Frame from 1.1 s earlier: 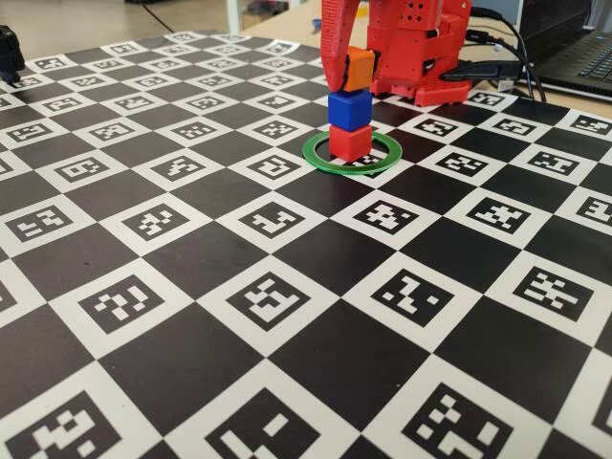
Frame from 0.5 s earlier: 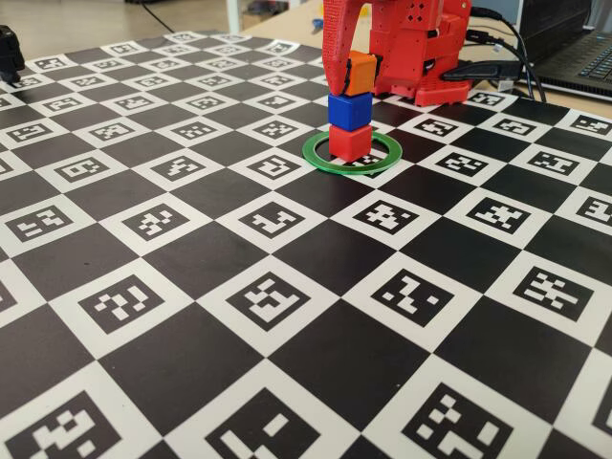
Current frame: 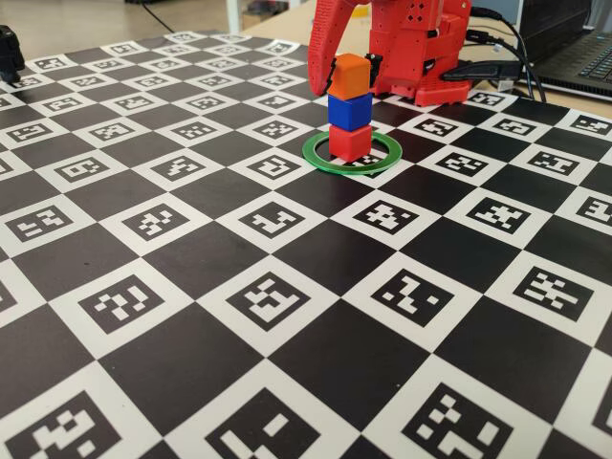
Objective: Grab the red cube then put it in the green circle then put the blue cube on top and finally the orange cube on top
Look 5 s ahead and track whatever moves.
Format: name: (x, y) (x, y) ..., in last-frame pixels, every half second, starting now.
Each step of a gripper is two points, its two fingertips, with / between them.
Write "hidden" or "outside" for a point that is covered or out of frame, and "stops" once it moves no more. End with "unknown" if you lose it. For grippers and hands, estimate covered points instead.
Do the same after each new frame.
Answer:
red robot gripper: (318, 95)/(370, 83) (307, 81)/(378, 80) (319, 38)/(390, 52) outside outside outside (337, 79)/(343, 81) (349, 101)/(355, 101) (350, 107)/(357, 107) stops

